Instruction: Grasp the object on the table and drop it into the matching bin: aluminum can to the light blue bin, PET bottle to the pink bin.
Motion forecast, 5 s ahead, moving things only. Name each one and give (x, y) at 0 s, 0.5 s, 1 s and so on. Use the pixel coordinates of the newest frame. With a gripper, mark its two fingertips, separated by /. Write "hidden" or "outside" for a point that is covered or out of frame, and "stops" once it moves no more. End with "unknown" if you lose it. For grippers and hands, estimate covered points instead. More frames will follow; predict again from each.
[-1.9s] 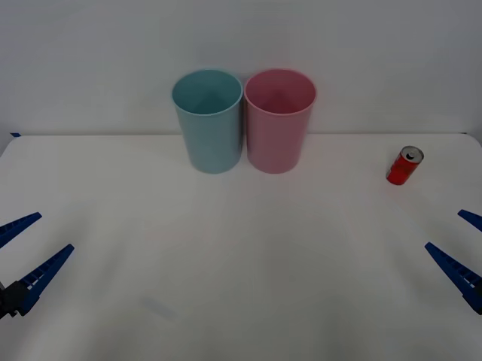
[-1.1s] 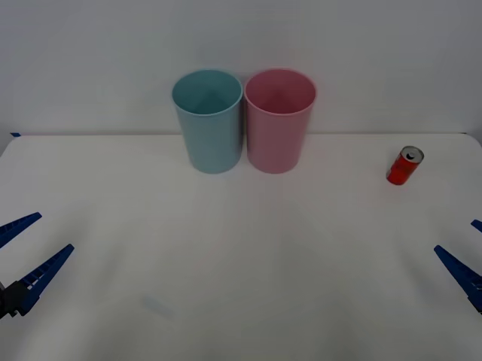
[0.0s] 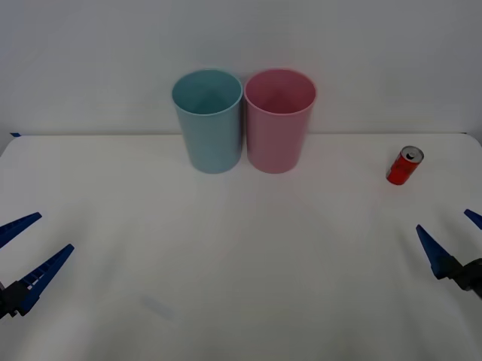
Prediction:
red aluminum can: (404, 165) (404, 165) (404, 165) (404, 165) (404, 165) (404, 165) (404, 165) (399, 166) (398, 167) (393, 170) (383, 164)
robot's right gripper: (423, 229)/(467, 215) (407, 213)/(449, 202) (400, 199)/(441, 192) (393, 184)/(433, 180) (385, 173)/(425, 171) (380, 165)/(419, 164) (385, 164)/(412, 163) (394, 163)/(396, 163) (392, 163)/(394, 162) (387, 164)/(390, 164) (377, 165)/(379, 164)

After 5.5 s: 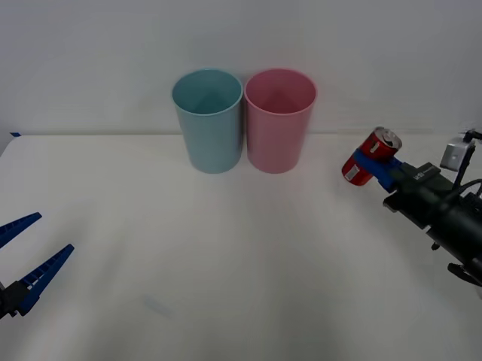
red aluminum can: (371, 156) (337, 122) (302, 87) (260, 56) (222, 38) (203, 38) (200, 68) hidden hidden hidden hidden
robot's right gripper: (360, 150)/(362, 149) (336, 119)/(337, 118) (286, 83)/(288, 82) (245, 53)/(247, 52) (210, 34)/(212, 32) (191, 32)/(194, 31) (183, 37)/(197, 32) (166, 39)/(208, 24) (184, 50)/(225, 32) (221, 89)/(257, 64) (272, 138)/(305, 107)

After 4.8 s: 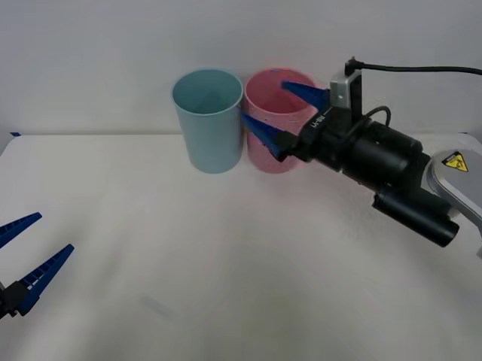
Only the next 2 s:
robot's right gripper: (248, 118)/(283, 89) (308, 167)/(339, 131) (370, 208)/(406, 168) (422, 246)/(459, 208) (440, 266)/(475, 232)

